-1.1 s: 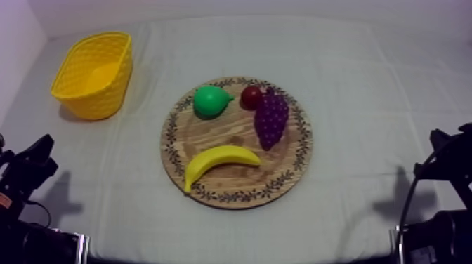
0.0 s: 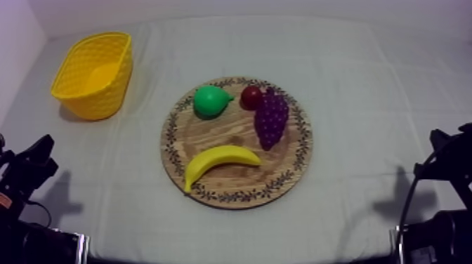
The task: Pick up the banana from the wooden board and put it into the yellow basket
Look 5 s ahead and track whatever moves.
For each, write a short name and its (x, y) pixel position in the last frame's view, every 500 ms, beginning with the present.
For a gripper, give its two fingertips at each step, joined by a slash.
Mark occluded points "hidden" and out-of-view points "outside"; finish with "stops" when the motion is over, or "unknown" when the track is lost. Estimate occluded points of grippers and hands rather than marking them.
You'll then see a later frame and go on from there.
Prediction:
yellow banana: (219, 160) (219, 160) (219, 160) (219, 160) (219, 160) (219, 160) (219, 160) (219, 160) (219, 160) (218, 145) (216, 127)
robot's left gripper: (52, 140)/(52, 140) (52, 141)/(53, 140) (47, 112)/(49, 113) (74, 45)/(76, 47) (164, 60)/(166, 64) (186, 122)/(188, 125) (178, 127)/(200, 158) (178, 127)/(209, 171) (189, 139)/(217, 178) (204, 144)/(227, 178) (208, 156)/(220, 173)

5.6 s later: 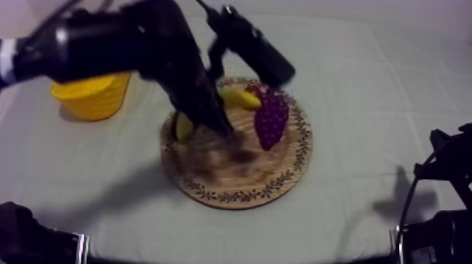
yellow banana: (214, 105) (139, 15) (94, 30) (96, 64) (97, 70) (98, 77) stops
robot's left gripper: (196, 104)/(210, 120) (119, 11)/(135, 21) (79, 36)/(94, 41) (88, 67)/(103, 69) (88, 71)/(107, 76) (94, 68)/(99, 69) (80, 91)/(84, 92) (63, 148)/(64, 148) (53, 148)/(54, 148) (52, 139)/(52, 139) (52, 139)/(52, 139)

